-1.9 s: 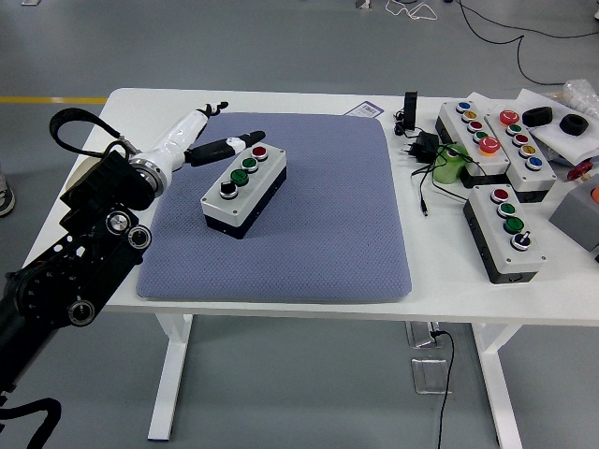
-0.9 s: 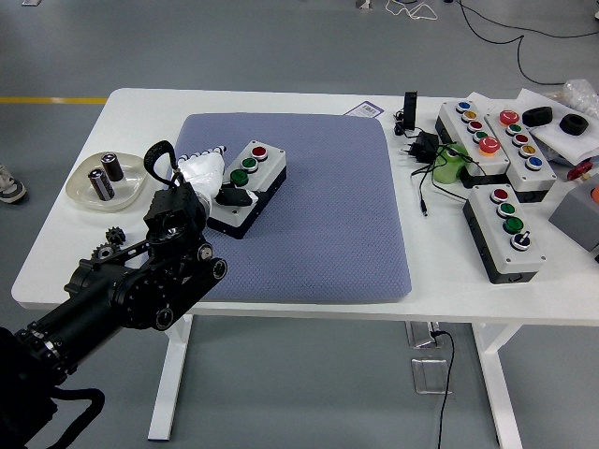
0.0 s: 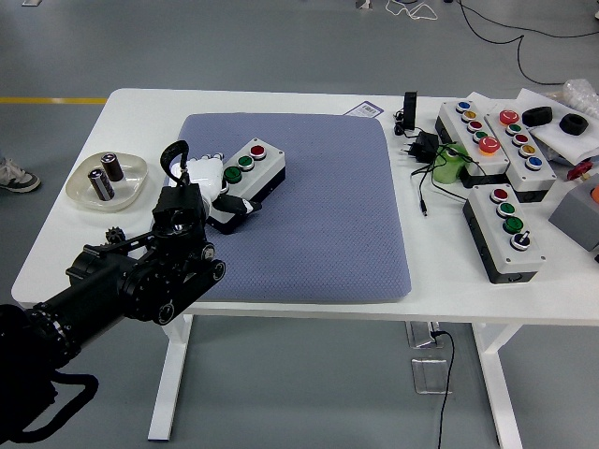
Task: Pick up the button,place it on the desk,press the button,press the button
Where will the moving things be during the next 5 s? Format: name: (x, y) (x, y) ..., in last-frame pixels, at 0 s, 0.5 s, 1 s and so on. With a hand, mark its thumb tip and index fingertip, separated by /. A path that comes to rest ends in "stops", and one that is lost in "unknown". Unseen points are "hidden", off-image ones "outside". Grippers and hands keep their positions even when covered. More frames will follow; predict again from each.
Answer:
grey four-button control box: (239, 186) (238, 188) (261, 181) (296, 179) (315, 192) (306, 210) (295, 216) (287, 221) stops
white and black robot hand: (260, 206)/(223, 156) (250, 210)/(223, 164) (269, 202)/(243, 155) (293, 204)/(288, 148) (302, 218)/(317, 160) (292, 233)/(310, 180) (283, 239)/(297, 185) (275, 244)/(289, 191) (269, 247)/(286, 195) (267, 233)/(294, 173) (281, 197)/(316, 137)

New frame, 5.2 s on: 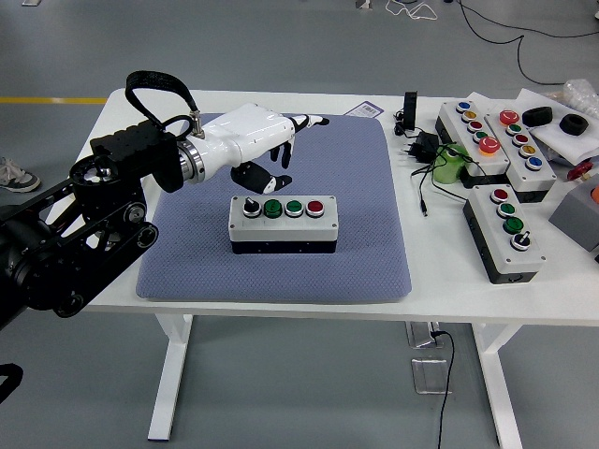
white and black robot hand: (290, 180)/(328, 122) (279, 213)/(313, 184) (271, 225)/(298, 202) (265, 231)/(294, 207) (279, 223)/(309, 199) (289, 226)/(319, 200) (293, 235)/(321, 207) (298, 190)/(316, 155) (264, 88)/(253, 29) (136, 16)/(151, 36) (84, 50)/(103, 65)

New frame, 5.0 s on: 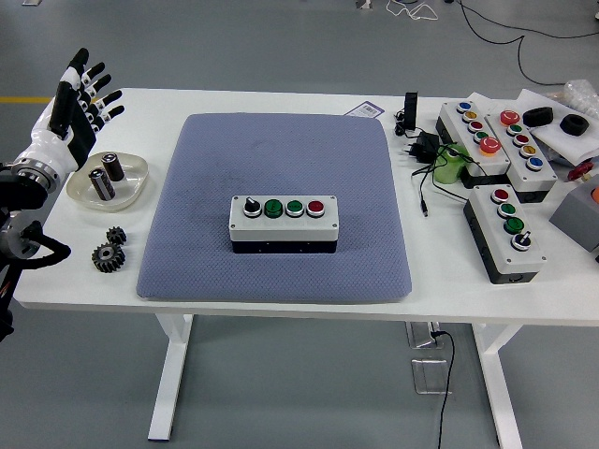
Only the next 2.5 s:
white and black robot hand: (84, 50)/(103, 65) (84, 57)/(104, 71) (89, 61)/(109, 75) (81, 55)/(101, 70) stops

